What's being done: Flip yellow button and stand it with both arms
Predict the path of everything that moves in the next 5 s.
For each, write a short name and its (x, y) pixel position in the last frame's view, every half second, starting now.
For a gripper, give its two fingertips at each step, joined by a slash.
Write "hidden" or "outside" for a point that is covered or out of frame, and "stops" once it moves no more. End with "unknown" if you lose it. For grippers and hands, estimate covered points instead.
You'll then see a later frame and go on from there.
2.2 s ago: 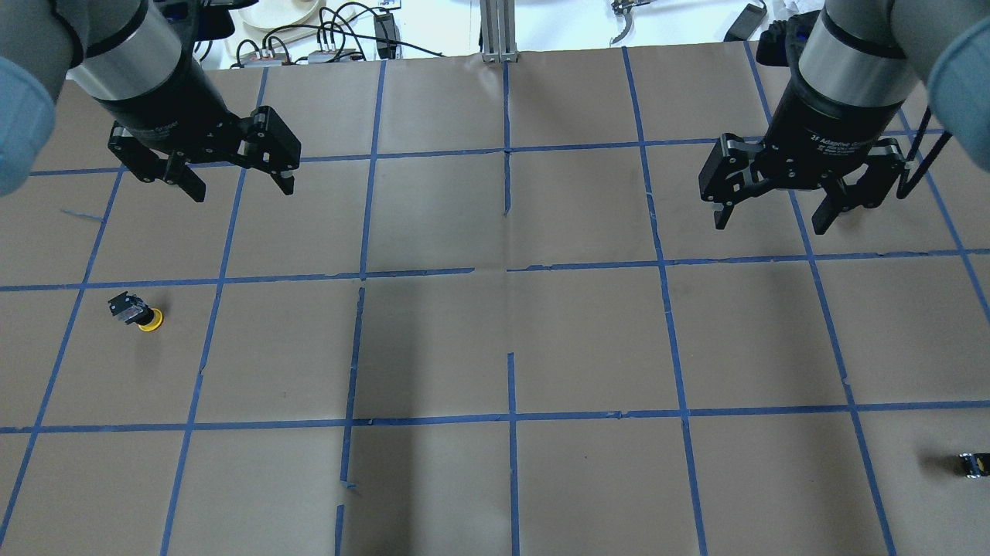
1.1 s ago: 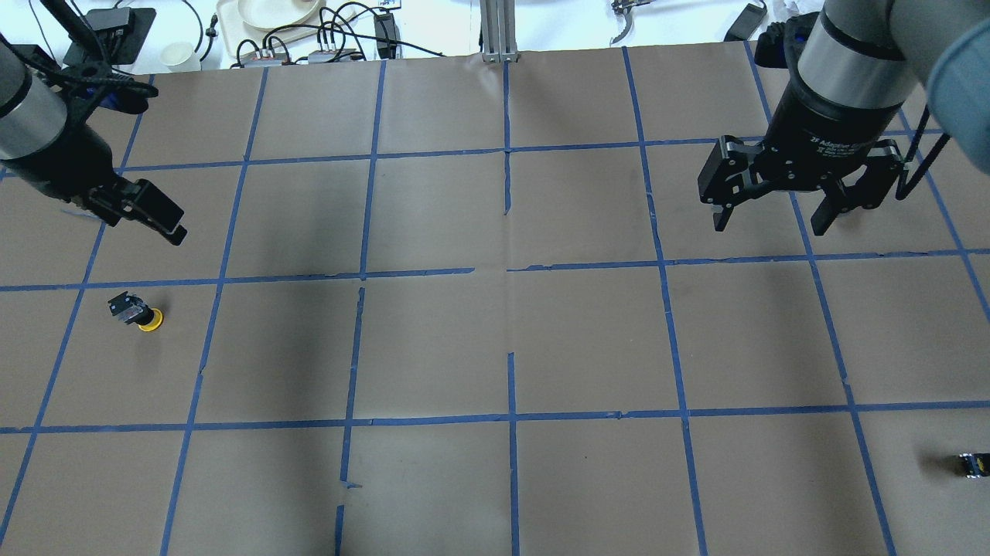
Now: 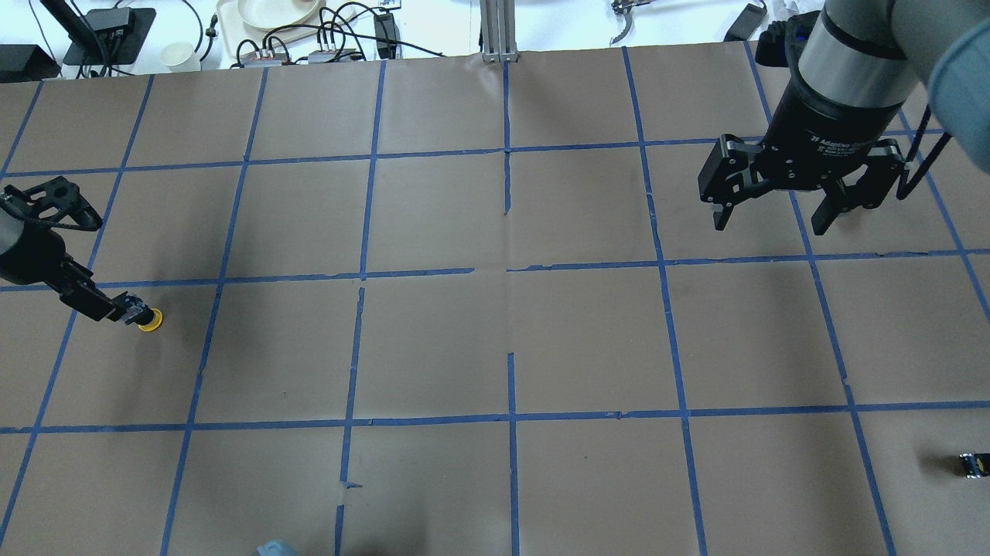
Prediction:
yellow push button: (136, 312) (136, 312) (138, 311) (175, 293) (211, 275) (291, 232) (379, 185) (435, 134) (459, 107) (466, 98) (466, 95)
robot's left gripper: (93, 282)/(123, 318) (110, 284)/(133, 322) (119, 292)/(136, 320) (140, 288)/(148, 302) (187, 266)/(197, 276) (271, 232)/(282, 232) (369, 191)/(380, 180) (419, 139)/(424, 117) (451, 114)/(452, 85) (453, 110)/(454, 82) (453, 104)/(454, 75)
robot's right gripper: (722, 224)/(813, 229) (723, 225)/(813, 230) (723, 225)/(814, 230) (723, 225)/(813, 229) (721, 224)/(809, 229) (698, 188)/(780, 211) (650, 144)/(715, 194) (600, 82)/(641, 155) (563, 52)/(594, 137) (513, 48)/(543, 138) (489, 66)/(522, 155)

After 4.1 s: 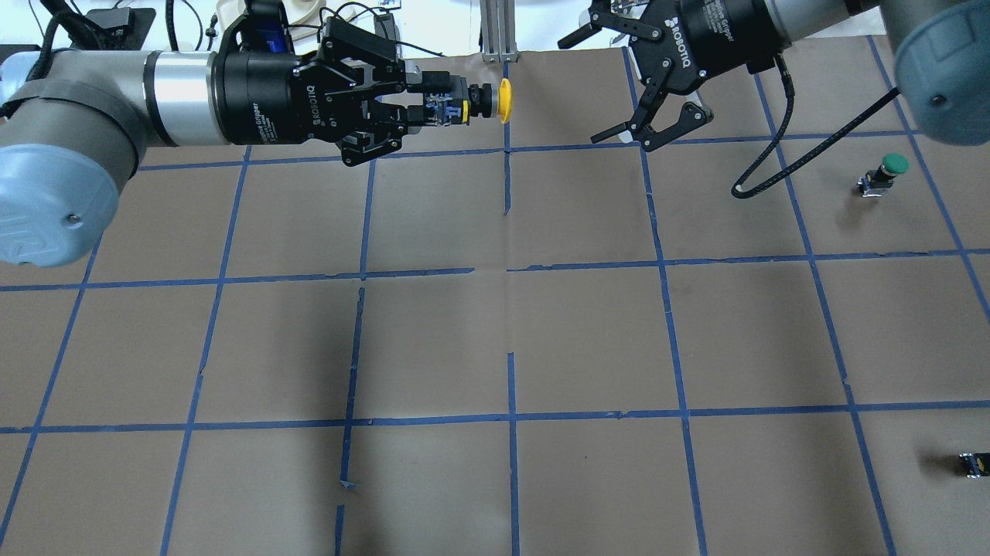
yellow push button: (466, 100) (466, 97) (467, 94) (467, 91) (467, 91) (467, 91) (469, 89) (490, 80) (589, 84) (672, 165) (795, 219)
robot's left gripper: (452, 112)/(454, 83) (453, 109)/(454, 80) (454, 104)/(454, 75) (454, 105)/(454, 76) (454, 106)/(454, 77) (454, 106)/(454, 77) (453, 106)/(453, 75) (437, 126)/(439, 53) (409, 161)/(428, 106) (345, 188)/(385, 153) (278, 193)/(338, 181)
robot's right gripper: (553, 44)/(581, 132) (499, 56)/(530, 146) (488, 65)/(520, 154) (486, 50)/(513, 140) (485, 64)/(506, 135) (484, 79)/(497, 125) (485, 82)/(497, 122) (507, 71)/(517, 111) (604, 63)/(615, 100) (675, 148)/(698, 170) (787, 196)/(815, 199)

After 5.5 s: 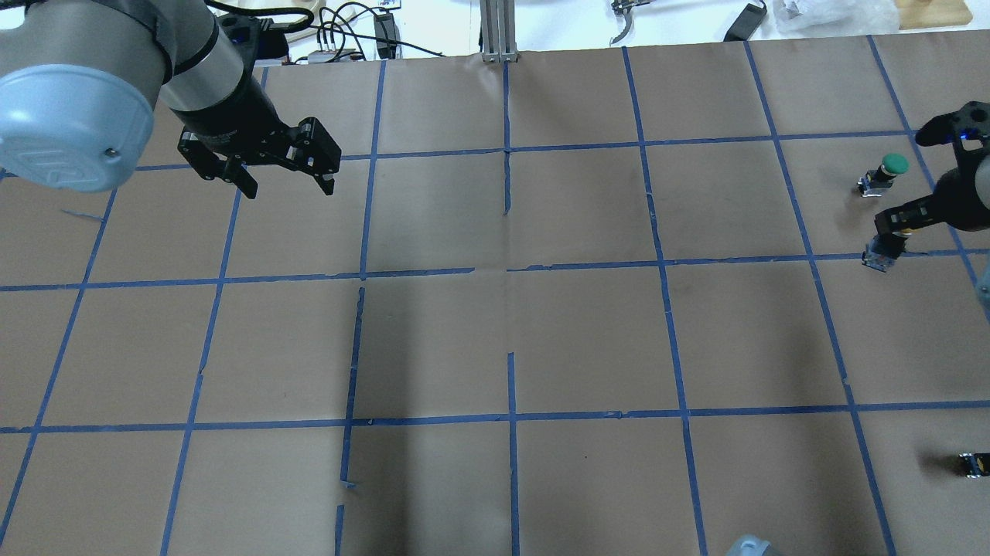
yellow push button: (886, 247) (901, 259) (915, 270) (919, 270) (911, 277) stops
robot's left gripper: (259, 193)/(327, 189) (251, 192)/(321, 194) (250, 191)/(319, 193) (246, 185)/(316, 188) (243, 186)/(314, 188) (240, 187)/(312, 185) (239, 186)/(311, 184) (238, 194)/(311, 188) stops
robot's right gripper: (880, 224)/(908, 218) (901, 253)/(927, 242) (913, 259)/(937, 246) (914, 258)/(937, 244) (903, 266)/(926, 252) (901, 272)/(939, 250) (913, 275)/(972, 249) (924, 255)/(988, 239) (891, 202)/(964, 203) (802, 178)/(882, 180) (768, 178)/(855, 186)

